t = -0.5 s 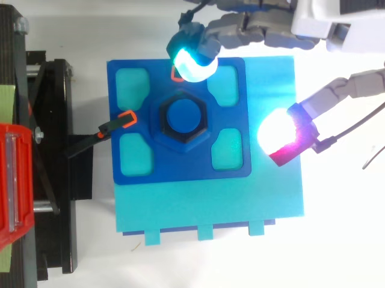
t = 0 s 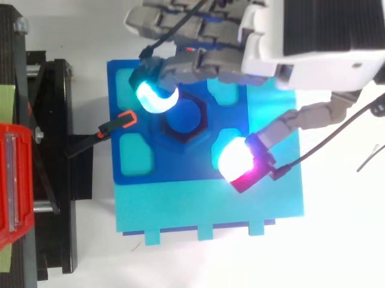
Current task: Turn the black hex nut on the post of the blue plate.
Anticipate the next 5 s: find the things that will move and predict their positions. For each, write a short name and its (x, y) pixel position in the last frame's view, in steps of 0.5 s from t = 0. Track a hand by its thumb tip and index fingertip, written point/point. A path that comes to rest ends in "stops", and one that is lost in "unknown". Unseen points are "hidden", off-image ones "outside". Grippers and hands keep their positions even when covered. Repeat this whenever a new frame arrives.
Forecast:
robot hand with glowing fingertips: (230, 162)/(158, 101) (215, 172)/(146, 115) (201, 182)/(134, 128) (203, 181)/(136, 127) (206, 173)/(141, 121) (209, 166)/(143, 115) (209, 163)/(144, 112) (210, 161)/(145, 109) (211, 158)/(146, 109) (212, 155)/(147, 108) (214, 152)/(147, 107)

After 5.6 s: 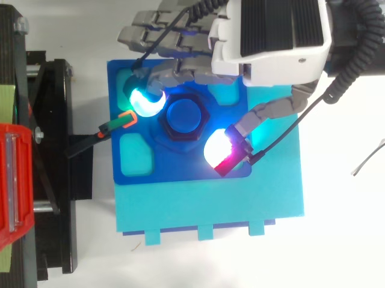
robot hand with glowing fingertips: (215, 149)/(148, 106) (216, 149)/(147, 106) (217, 149)/(146, 106) (217, 149)/(145, 106) (254, 144)/(181, 84) (292, 140)/(218, 63) outside outside outside outside outside

